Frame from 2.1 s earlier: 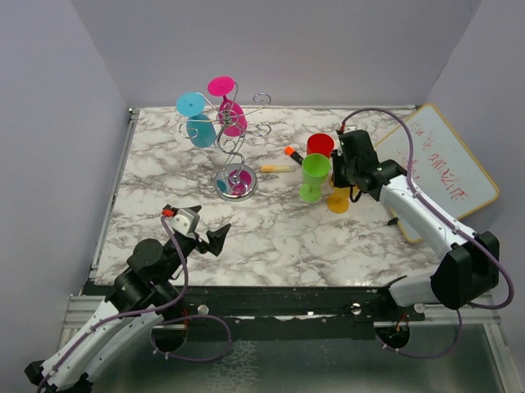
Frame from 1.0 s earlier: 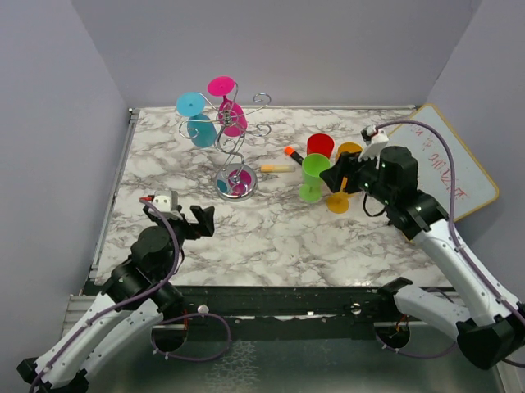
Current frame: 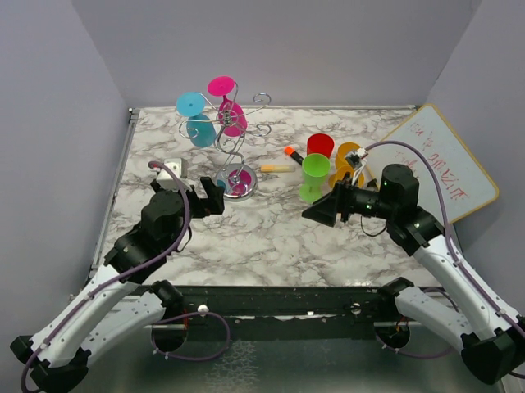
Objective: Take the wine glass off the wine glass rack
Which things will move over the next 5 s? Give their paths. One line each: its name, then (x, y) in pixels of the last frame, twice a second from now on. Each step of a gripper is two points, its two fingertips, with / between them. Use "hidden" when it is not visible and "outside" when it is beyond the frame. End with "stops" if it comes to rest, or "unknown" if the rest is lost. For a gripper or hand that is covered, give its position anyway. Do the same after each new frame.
blue wine glass: (197, 121) (197, 121) (197, 121) (197, 121) (197, 121) (197, 121) (197, 121) (197, 121) (198, 120) (191, 118) (187, 117)
robot's left gripper: (190, 187)/(221, 187) (171, 164)/(207, 164) (138, 156)/(171, 150) (140, 134)/(166, 124) (151, 108)/(168, 99) (174, 109)/(180, 104) (176, 108)/(180, 104) (183, 107)/(185, 103) (184, 106)/(186, 104) (180, 103)/(181, 102) (181, 102)/(181, 102)

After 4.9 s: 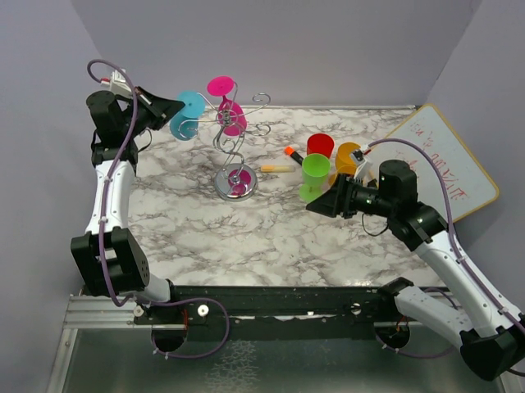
blue wine glass: (187, 116) (189, 118) (191, 118) (192, 115) (193, 111) (194, 109) (196, 107) (201, 103) (203, 105) (198, 116) (192, 117)
robot's left gripper: (180, 102)/(180, 102) (180, 103)/(180, 103) (177, 101)/(177, 101) (176, 98)/(176, 98) (173, 96)/(173, 96) (181, 95)/(181, 95) (177, 86)/(177, 86) (187, 87)/(187, 87) (187, 89)/(187, 89) (186, 99)/(186, 99) (182, 100)/(182, 100)
robot's right gripper: (308, 206)/(316, 205) (314, 206)/(325, 206) (316, 206)/(330, 208) (319, 208)/(334, 210) (321, 206)/(335, 209) stops

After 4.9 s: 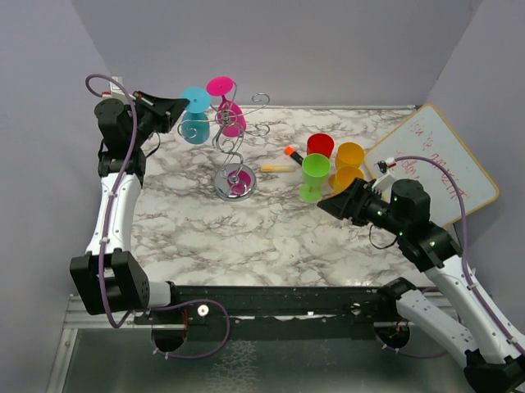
blue wine glass: (195, 117) (178, 117) (146, 133) (184, 175) (223, 212) (261, 228) (281, 224) (291, 225) (292, 226) (291, 225) (286, 228)
robot's left gripper: (185, 99)/(185, 99) (169, 100)/(169, 100) (146, 118)/(146, 118) (180, 161)/(180, 161) (219, 205)/(219, 205) (259, 226)/(259, 226) (279, 217)/(279, 217) (288, 221)/(288, 221) (287, 220)/(288, 221) (291, 230)/(292, 231) (287, 237)/(287, 237)
robot's right gripper: (320, 202)/(334, 207) (316, 203)/(331, 207) (318, 193)/(332, 189) (319, 189)/(332, 183) (311, 184)/(325, 183) (300, 197)/(310, 193) (302, 212)/(307, 207) (302, 219)/(304, 217) (303, 221)/(303, 221) stops

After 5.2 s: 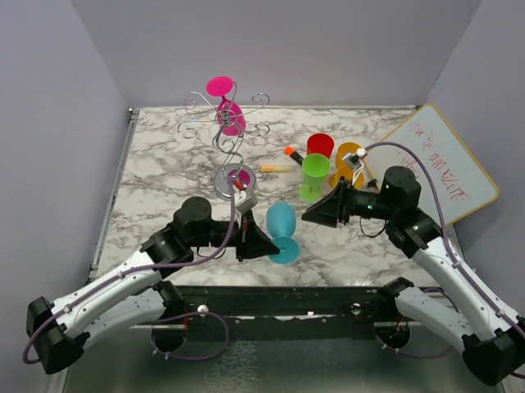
blue wine glass: (282, 230) (282, 229) (284, 234) (287, 236) (290, 238) (293, 238) (295, 239) (296, 237) (298, 230) (305, 216) (308, 208)
robot's left gripper: (280, 249)/(280, 249) (270, 261)/(270, 261) (265, 271)/(265, 271) (264, 273)/(264, 273) (267, 272)/(267, 272) (269, 271)/(269, 271) (269, 270)/(269, 270) (268, 255)/(266, 273) (265, 249)/(266, 269) (250, 230)/(258, 244) (231, 214)/(253, 236)
robot's right gripper: (303, 215)/(306, 210) (299, 203)/(304, 201) (298, 202)/(304, 199) (294, 216)/(294, 212) (298, 220)/(296, 217) (296, 222)/(296, 222) (298, 224)/(298, 224) (298, 226)/(298, 226) (298, 221)/(298, 220) (312, 205)/(312, 205) (308, 197)/(309, 196)

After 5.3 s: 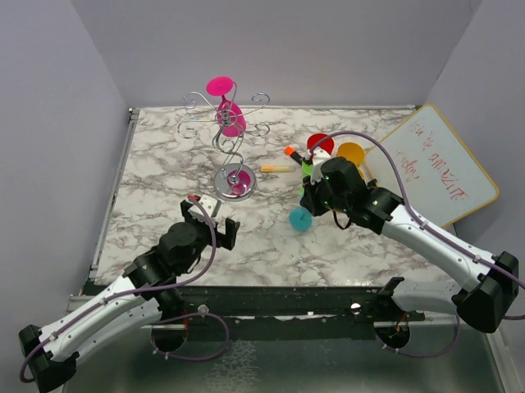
pink wine glass: (227, 108) (227, 108) (227, 108) (227, 108) (227, 108) (227, 108) (227, 108) (227, 108) (228, 109) (233, 111) (239, 116)
robot's left gripper: (210, 209)/(239, 222) (195, 205)/(226, 213) (195, 205)/(225, 213) (194, 205)/(225, 212) (194, 206)/(225, 212) (202, 202)/(232, 210) (210, 197)/(240, 208) (208, 202)/(237, 213) (212, 205)/(240, 217) (209, 205)/(238, 217) (205, 205)/(234, 215)
robot's right gripper: (303, 201)/(303, 200) (300, 200)/(301, 199) (299, 198)/(300, 197) (297, 195)/(298, 194) (293, 191)/(301, 187) (293, 176)/(304, 171) (276, 140)/(290, 135) (276, 130)/(289, 123) (268, 133)/(279, 124) (261, 138)/(272, 129) (247, 149)/(258, 139)

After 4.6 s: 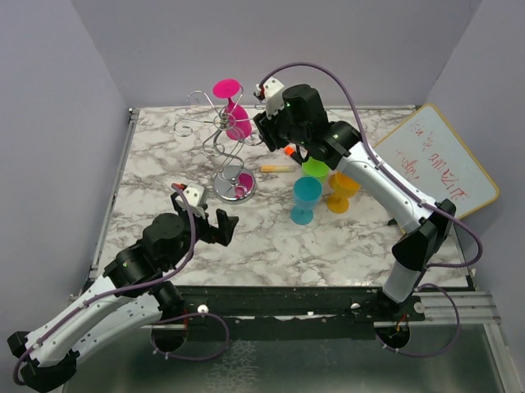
pink wine glass: (234, 111) (241, 117) (249, 124) stops
robot's left gripper: (208, 205)/(237, 217) (203, 205)/(233, 214) (200, 205)/(230, 213) (201, 205)/(231, 212) (201, 205)/(231, 212) (201, 205)/(231, 212) (201, 205)/(231, 213) (202, 205)/(232, 213) (197, 205)/(227, 211) stops
robot's right gripper: (259, 137)/(270, 127) (245, 151)/(257, 142) (235, 161)/(247, 153) (238, 169)/(251, 160) (267, 169)/(281, 160) (294, 137)/(308, 133) (271, 95)/(285, 93) (257, 96)/(269, 97) (251, 96)/(259, 97) (250, 97)/(255, 98) (250, 99)/(255, 99)

